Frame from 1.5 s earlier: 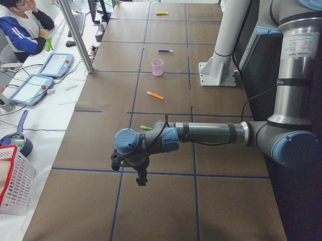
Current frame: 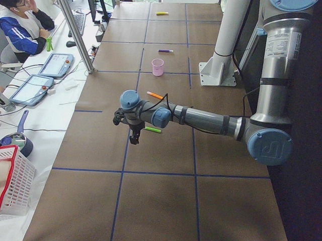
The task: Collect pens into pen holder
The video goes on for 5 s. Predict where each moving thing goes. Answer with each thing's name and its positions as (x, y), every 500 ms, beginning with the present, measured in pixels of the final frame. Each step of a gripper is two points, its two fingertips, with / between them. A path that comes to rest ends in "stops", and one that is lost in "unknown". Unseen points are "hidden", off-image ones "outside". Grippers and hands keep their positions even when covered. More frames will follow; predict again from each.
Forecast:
green pen: (150, 129) (150, 129) (150, 129) (150, 129) (150, 129) (150, 129) (150, 129) (150, 128) (149, 123) (146, 112) (139, 85)
robot's left gripper: (137, 142)/(143, 128) (143, 128)/(148, 116) (144, 128)/(148, 117) (143, 131)/(147, 120) (143, 132)/(146, 122) (143, 132)/(146, 123) (144, 131)/(146, 124) (144, 131)/(146, 125) (145, 128)/(145, 126) (139, 113)/(140, 112) (130, 80)/(131, 78)

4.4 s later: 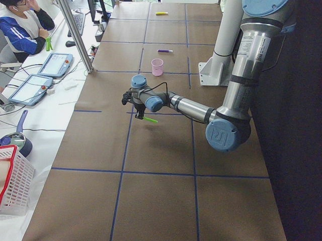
green pen: (148, 119) (137, 89) (143, 73) (150, 58) (154, 55) (155, 56) (155, 59) (156, 62) (158, 67) stops
robot's left gripper: (142, 119)/(142, 117) (131, 87)/(132, 85) (134, 66)/(135, 64) (144, 53)/(145, 51) (150, 50)/(151, 48) (150, 50)/(152, 49) (150, 52)/(151, 51) (150, 54)/(152, 52) (151, 54)/(156, 47) (143, 47)/(151, 39) (128, 57)/(135, 48)

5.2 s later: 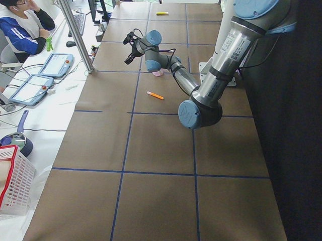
yellow pen: (162, 14) (162, 14) (162, 14) (162, 14) (162, 14) (162, 14) (160, 12) (156, 9) (153, 8) hidden hidden
robot's left gripper: (126, 62)/(132, 53) (126, 70)/(133, 60) (127, 71)/(133, 62) (127, 72)/(133, 62) (127, 72)/(133, 62) (127, 72)/(133, 62) (127, 72)/(133, 62) (127, 72)/(133, 62) (127, 73)/(133, 64) (130, 79)/(136, 70) (133, 85)/(138, 75)
robot's right gripper: (160, 4)/(160, 1) (159, 8)/(159, 5) (160, 12)/(159, 8) (160, 13)/(160, 9) (161, 14)/(160, 10) (161, 15)/(160, 11) (160, 14)/(160, 13) (158, 13)/(158, 13) (149, 6)/(149, 6) outside outside

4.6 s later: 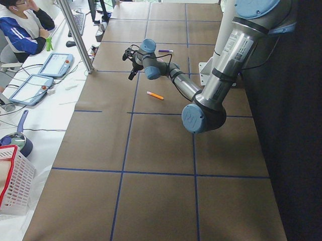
yellow pen: hidden hidden (143, 20) (152, 36) (150, 45) (150, 51) (154, 56) (157, 62) (157, 65) hidden hidden
robot's left gripper: (130, 80)/(136, 70) (133, 85)/(138, 76) (135, 86)/(140, 76) (136, 88)/(141, 78) (137, 91)/(142, 81) (137, 92)/(142, 82) (137, 93)/(142, 83) (137, 93)/(142, 83) (137, 92)/(142, 82) (141, 92)/(146, 82) (146, 89)/(149, 80)
robot's right gripper: outside (136, 1)/(135, 0) (141, 21)/(141, 21) (150, 36)/(150, 36) (148, 45)/(147, 45) (148, 52)/(147, 51) (151, 56)/(151, 55) (154, 60)/(153, 58) (156, 59)/(151, 53) (150, 49)/(146, 43) (148, 40)/(146, 34)

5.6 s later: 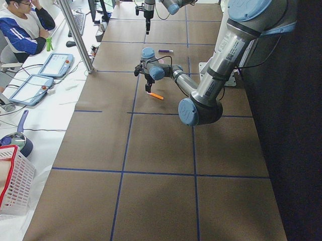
orange pen: (155, 95) (155, 95) (155, 95) (155, 95) (155, 95) (155, 94) (149, 83) (146, 69) (144, 53) (146, 52) (149, 53)
robot's left gripper: (149, 93)/(153, 84) (150, 96)/(153, 88) (150, 98)/(153, 90) (150, 98)/(153, 92) (151, 97)/(153, 93) (151, 95)/(151, 94) (145, 86)/(146, 84) (136, 64)/(137, 62) (140, 49)/(141, 47) (147, 50)/(148, 48) (147, 52)/(148, 50)

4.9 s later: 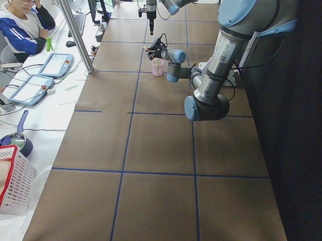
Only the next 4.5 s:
orange pen: (148, 53) (151, 56) (154, 60) (156, 66) (156, 68) (156, 68) hidden hidden hidden hidden
robot's left gripper: (146, 51)/(147, 49) (149, 54)/(150, 53) (150, 56)/(152, 54) (150, 56)/(156, 48) (146, 52)/(153, 43) (137, 53)/(144, 44) (132, 62)/(139, 52) stops
robot's right gripper: (152, 35)/(151, 30) (151, 35)/(151, 30) (151, 35)/(151, 30) (151, 35)/(151, 30) (152, 36)/(152, 31) (154, 42)/(155, 36) (157, 51)/(158, 46) (159, 52)/(160, 47) (160, 52)/(161, 47) (160, 52)/(160, 49)

